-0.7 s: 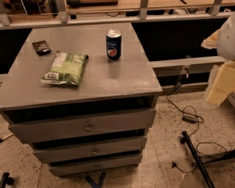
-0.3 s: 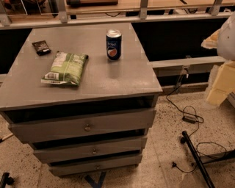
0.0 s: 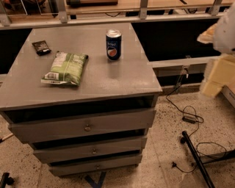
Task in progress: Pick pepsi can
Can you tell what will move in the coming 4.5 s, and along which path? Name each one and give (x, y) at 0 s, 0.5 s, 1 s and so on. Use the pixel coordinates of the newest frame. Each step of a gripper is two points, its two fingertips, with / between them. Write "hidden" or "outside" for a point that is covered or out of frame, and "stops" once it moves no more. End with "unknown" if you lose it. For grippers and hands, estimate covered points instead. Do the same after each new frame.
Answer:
robot gripper with yellow fingers: (203, 98)/(198, 39) (174, 72)/(172, 25) (152, 55)/(155, 15) (141, 52)/(145, 18) (131, 52)/(137, 22) (126, 53)/(132, 25) (118, 52)/(124, 23) (111, 52)/(117, 22) (108, 48)/(113, 26) (105, 43)/(108, 30)

